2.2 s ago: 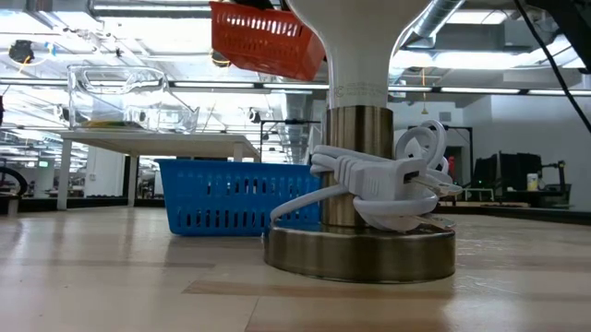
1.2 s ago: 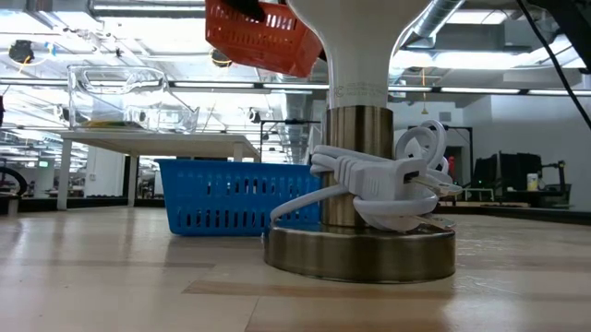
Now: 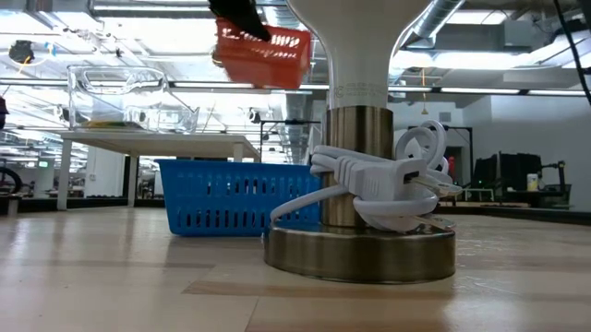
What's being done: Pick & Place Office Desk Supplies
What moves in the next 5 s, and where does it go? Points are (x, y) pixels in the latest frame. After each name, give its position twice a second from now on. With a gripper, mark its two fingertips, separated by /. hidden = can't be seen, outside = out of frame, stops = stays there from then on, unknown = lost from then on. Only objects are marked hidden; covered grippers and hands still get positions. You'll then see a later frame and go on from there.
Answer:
red plastic basket: (262, 54) (252, 67) (231, 79) (225, 105) (218, 112) (217, 116) (216, 119) (216, 122) (215, 121) (214, 121) (232, 122)
robot's left gripper: (267, 42)/(267, 42) (271, 64)/(271, 64) (257, 71)/(257, 71) (256, 106)/(256, 106) (246, 109)/(247, 109) (241, 113)/(250, 113) (261, 82)/(269, 79) (223, 67)/(219, 61) (217, 94)/(213, 92) (216, 113)/(214, 111) (241, 111)/(241, 110)
robot's right gripper: (301, 2)/(304, 17) (307, 3)/(311, 17) (309, 7)/(313, 20) outside/(322, 4) outside outside outside outside stops

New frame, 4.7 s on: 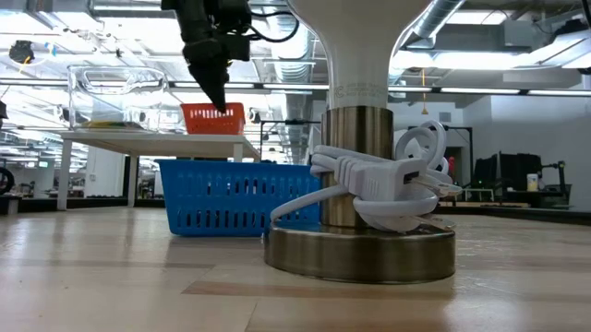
red plastic basket: (213, 121) (239, 122) (242, 121) (239, 125) (234, 126) (233, 127) (233, 127) (233, 127) (233, 127) (230, 127) (223, 126)
robot's left gripper: (223, 112)/(223, 112) (258, 111)/(258, 111) (272, 97)/(272, 97) (267, 118)/(267, 118) (257, 122)/(258, 122) (260, 119)/(266, 118) (254, 86)/(257, 83) (226, 99)/(222, 97) (229, 103)/(224, 102) (229, 111)/(225, 110) (230, 119)/(227, 119)

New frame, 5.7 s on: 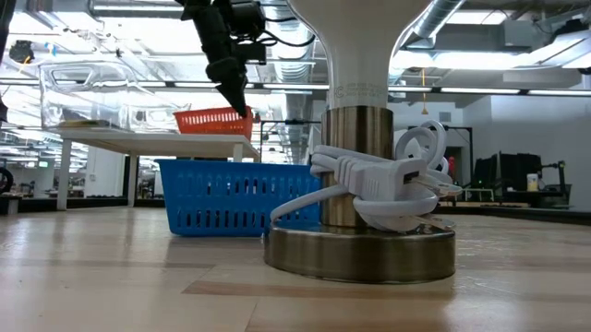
red plastic basket: (214, 125) (222, 128) (224, 130) stops
robot's left gripper: (244, 117)/(244, 117) (253, 127)/(253, 127) (248, 129)/(248, 129) (250, 128)/(250, 128) (249, 128)/(249, 129) (250, 127)/(249, 128) (246, 121)/(245, 122) (238, 124)/(237, 124) (243, 99)/(243, 99) (195, 77)/(195, 77) (181, 94)/(181, 94)

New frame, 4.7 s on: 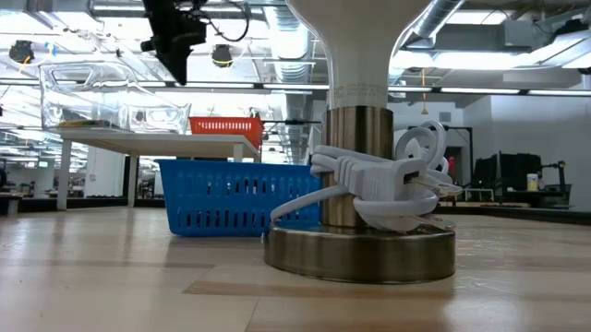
clear glass pitcher: (107, 100) (113, 100) (119, 100) stops
robot's left gripper: (183, 85)/(183, 85) (188, 104)/(188, 104) (196, 108)/(196, 108) (197, 108)/(197, 108) (183, 66)/(183, 66) (126, 26)/(126, 26) (115, 66)/(115, 66) (145, 83)/(145, 83) (137, 78)/(137, 78) (143, 90)/(143, 90) (167, 90)/(167, 90)

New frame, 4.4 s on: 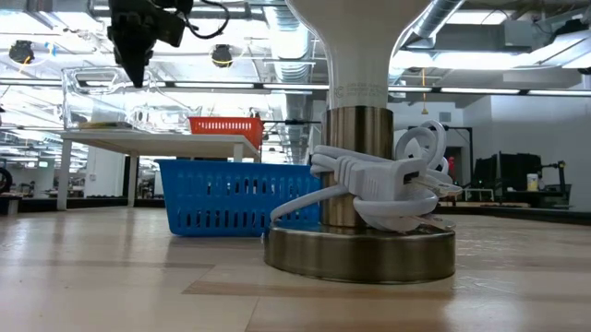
robot's left gripper: (138, 87)/(138, 87) (162, 91)/(162, 91) (158, 58)/(158, 58) (105, 55)/(105, 55) (82, 63)/(82, 63) (69, 86)/(69, 86) (73, 88)/(73, 88) (74, 86)/(74, 86) (78, 84)/(78, 84) (73, 75)/(73, 75) (96, 34)/(96, 34)

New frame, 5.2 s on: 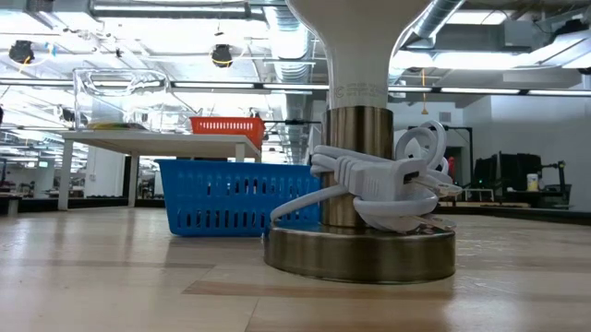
blue plastic basket: (243, 197) (243, 197) (243, 197) (243, 197) (243, 197) (243, 197) (240, 197) (234, 196) (232, 121) (236, 85) (231, 94)
robot's left gripper: outside outside outside outside outside (213, 110)/(209, 93) (181, 162)/(173, 156) (167, 187)/(161, 186) (172, 107)/(172, 107) (189, 72)/(189, 72) (196, 81)/(196, 81)
robot's right gripper: outside/(343, 3) outside/(333, 7) outside/(335, 6) outside outside outside outside outside outside stops

